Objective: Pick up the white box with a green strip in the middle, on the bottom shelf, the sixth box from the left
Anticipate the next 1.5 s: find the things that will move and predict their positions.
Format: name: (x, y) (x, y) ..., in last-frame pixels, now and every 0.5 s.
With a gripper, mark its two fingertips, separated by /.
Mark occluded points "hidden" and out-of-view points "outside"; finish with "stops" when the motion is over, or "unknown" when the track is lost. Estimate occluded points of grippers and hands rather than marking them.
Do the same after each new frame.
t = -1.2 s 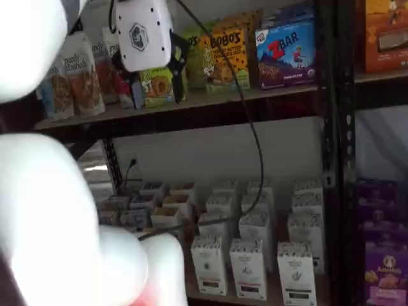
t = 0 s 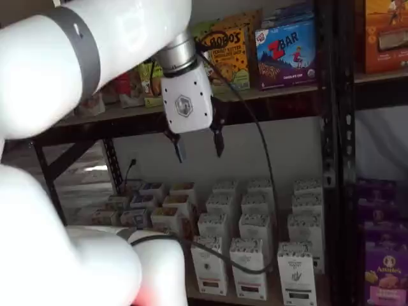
gripper: (185, 156)/(220, 151) (205, 197)/(238, 194) (222, 219)/(253, 216) (238, 245)/(268, 243)

